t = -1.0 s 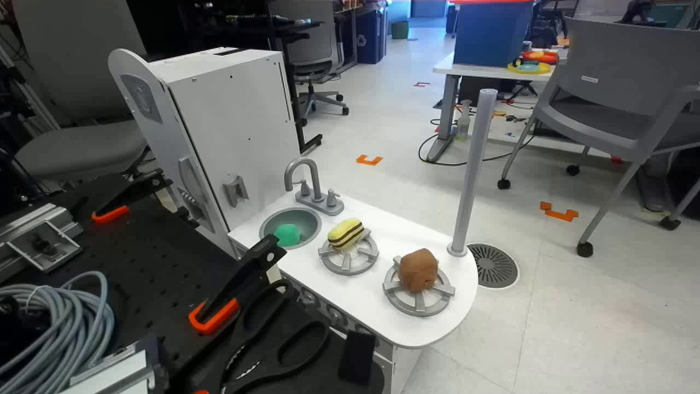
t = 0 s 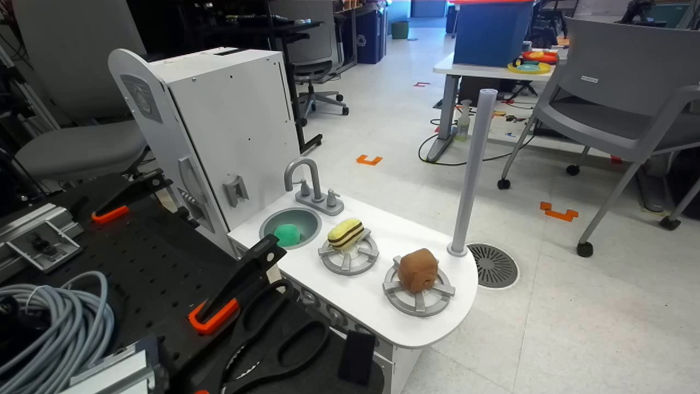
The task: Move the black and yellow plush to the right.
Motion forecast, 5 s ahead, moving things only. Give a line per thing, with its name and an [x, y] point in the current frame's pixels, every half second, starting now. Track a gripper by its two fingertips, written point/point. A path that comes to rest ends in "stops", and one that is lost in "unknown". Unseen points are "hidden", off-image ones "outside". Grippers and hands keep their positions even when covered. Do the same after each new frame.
black and yellow striped plush: [346, 233] [346, 233] [346, 233] [346, 233] [346, 233] [346, 233] [349, 232] [357, 229] [385, 222] [393, 242] [393, 245]
gripper: outside outside/[225, 5] [341, 101]/[301, 101] [342, 175]/[310, 165] [343, 213]/[316, 200] [351, 234]/[326, 219] [348, 247]/[336, 239] [353, 238]/[350, 236] [382, 230]/[378, 228] [388, 248]/[384, 247] [387, 251]/[384, 249]

